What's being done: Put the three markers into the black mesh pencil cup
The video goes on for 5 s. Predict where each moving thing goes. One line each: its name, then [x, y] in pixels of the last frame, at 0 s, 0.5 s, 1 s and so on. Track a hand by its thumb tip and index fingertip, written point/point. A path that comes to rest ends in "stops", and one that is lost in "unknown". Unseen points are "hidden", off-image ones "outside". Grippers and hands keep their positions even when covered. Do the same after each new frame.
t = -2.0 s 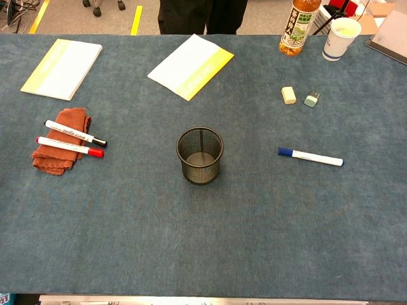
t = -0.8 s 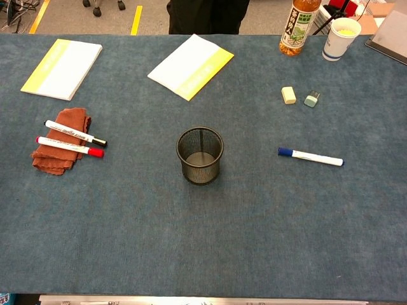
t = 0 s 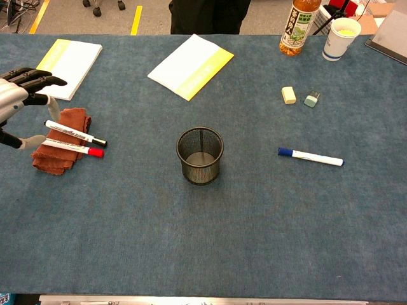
red-capped marker: [69, 147] [69, 147] [69, 147] [69, 147] [69, 147] [70, 150] [69, 151] [69, 147] [78, 129] [113, 133] [156, 128]
left robot hand: [45, 138]/[57, 119] [74, 146]/[86, 130] [73, 150]/[84, 137] [69, 154]/[78, 142] [71, 155]/[80, 144] [71, 156]/[76, 146] [71, 156]/[75, 147] [71, 153]/[75, 144] [81, 136]/[84, 125] [115, 140]/[119, 126] [153, 138]/[157, 123]

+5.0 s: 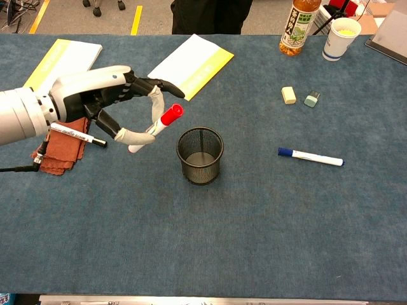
red-capped marker: [156, 128] [196, 126] [226, 119] [219, 127] [203, 147] [207, 151] stops
left robot hand: [153, 138]/[157, 123] [195, 137]/[198, 122] [225, 128]/[226, 115] [219, 134]/[219, 122] [216, 140]/[232, 107] [170, 120]/[180, 105] [111, 117]/[120, 106] [85, 130]/[94, 122] [74, 135]/[83, 126] [76, 138]/[85, 128] [79, 141]/[87, 132]

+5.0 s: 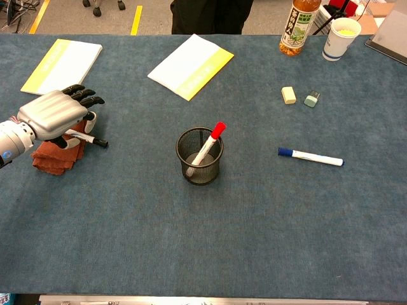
black-capped marker: [76, 134] [78, 135] [79, 135] [79, 131] [86, 128] [112, 131] [151, 135] [183, 135] [206, 130] [210, 135] [204, 149]
left robot hand: [79, 141]/[87, 132] [83, 144]/[90, 135] [87, 143]/[92, 136] [87, 140]/[92, 132] [95, 135]/[100, 126] [119, 135]/[124, 124] [151, 138]/[158, 126] [183, 138]/[189, 125] [207, 132]/[212, 119] [209, 131]/[216, 116] [180, 129]/[196, 106]

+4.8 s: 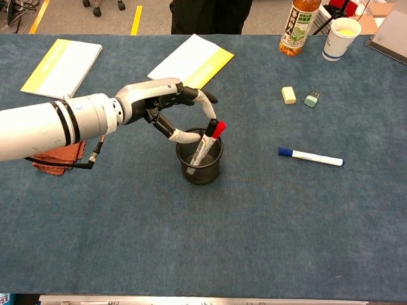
black-capped marker: [203, 147] [207, 151] stops
left robot hand: [199, 137]/[213, 118] [150, 118]/[170, 88] [83, 103]/[98, 69] [27, 102]/[38, 67] [9, 108]/[22, 72] [8, 113]/[21, 77] [8, 117]/[22, 81] [7, 117]/[21, 81] [5, 117]/[19, 82] stops
right robot hand: outside outside outside [401, 116]/[401, 94] [371, 134]/[368, 113] [339, 150]/[334, 132] [321, 154]/[315, 140] [308, 155]/[302, 146] [302, 157]/[297, 148] [302, 160]/[297, 150] [301, 162]/[296, 153]

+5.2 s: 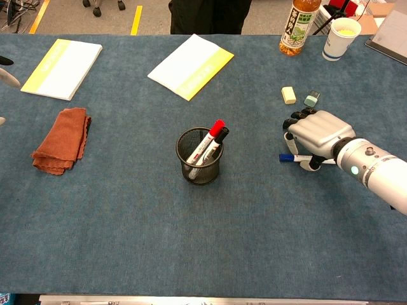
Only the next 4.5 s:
blue-capped marker: [312, 159] [309, 153] [306, 147] [285, 121] [242, 116] [208, 124] [184, 139] [184, 149] [191, 155] [192, 156]
left robot hand: [4, 120]/[20, 86] [6, 122]/[20, 88] [4, 119]/[18, 85] [3, 118]/[18, 81] [5, 117]/[20, 81] [6, 119]/[21, 83] [3, 119]/[18, 83] [1, 119]/[16, 83] [0, 113]/[10, 77] outside
right robot hand: [301, 163]/[296, 154] [300, 161]/[294, 153] [296, 154]/[291, 146] [279, 125]/[273, 112] [241, 119]/[233, 104] [207, 126]/[199, 111] [180, 140]/[172, 126] [179, 148]/[168, 132] [225, 119]/[204, 75] [330, 84]/[315, 38]

